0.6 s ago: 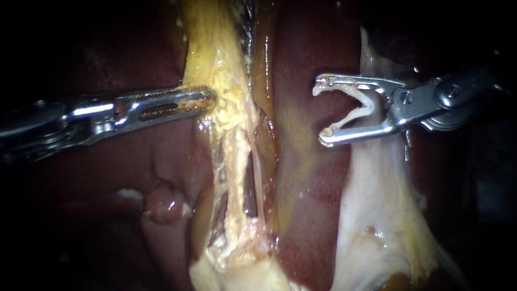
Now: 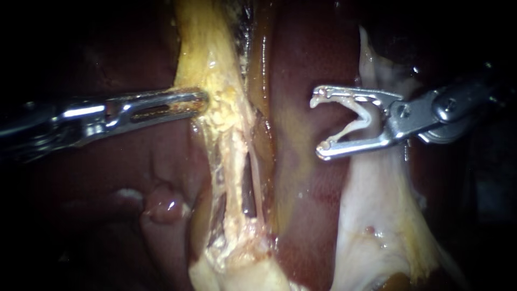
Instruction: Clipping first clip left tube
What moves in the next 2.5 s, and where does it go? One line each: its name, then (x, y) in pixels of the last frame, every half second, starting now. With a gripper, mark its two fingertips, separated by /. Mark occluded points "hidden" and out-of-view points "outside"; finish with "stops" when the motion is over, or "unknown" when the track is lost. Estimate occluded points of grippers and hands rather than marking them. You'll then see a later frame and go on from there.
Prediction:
white surgical clip: (343, 120) (304, 172) (251, 192) (235, 201) (224, 215) (214, 231)
yellow gallbladder with tubes: (222, 109) (203, 99) (200, 99) (199, 101) stops
left gripper: (207, 96)/(205, 106) (166, 82)/(165, 93) (162, 83)/(160, 95) (162, 85)/(159, 97) (164, 87)/(161, 98) (166, 88)/(164, 99)
right gripper: (313, 91)/(317, 154) (275, 146)/(279, 204) (228, 174)/(229, 222) (218, 181)/(208, 232) (206, 196)/(200, 245) (194, 212)/(195, 259)

